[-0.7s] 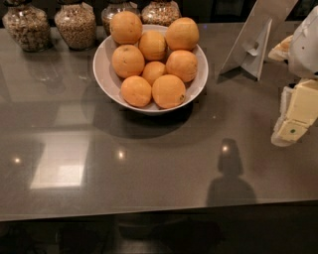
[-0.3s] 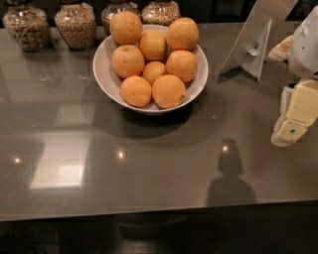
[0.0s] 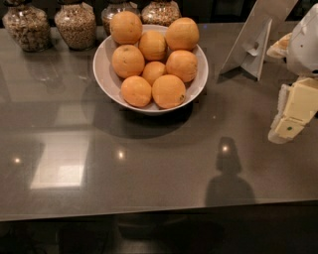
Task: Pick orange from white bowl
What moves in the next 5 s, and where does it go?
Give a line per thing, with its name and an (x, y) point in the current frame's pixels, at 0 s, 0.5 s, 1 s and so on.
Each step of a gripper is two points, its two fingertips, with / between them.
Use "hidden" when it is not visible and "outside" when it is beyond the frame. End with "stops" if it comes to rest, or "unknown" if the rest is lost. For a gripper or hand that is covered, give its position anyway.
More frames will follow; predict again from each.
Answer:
robot gripper: (276, 139)/(269, 53) (250, 118)/(254, 36) (230, 102)/(240, 25) (212, 88)/(226, 17) (195, 74)/(213, 8) (176, 64)/(196, 6) (168, 59)/(191, 9) (166, 56)/(189, 14) (167, 56)/(188, 20) (166, 55)/(186, 24) (168, 51)/(185, 25)

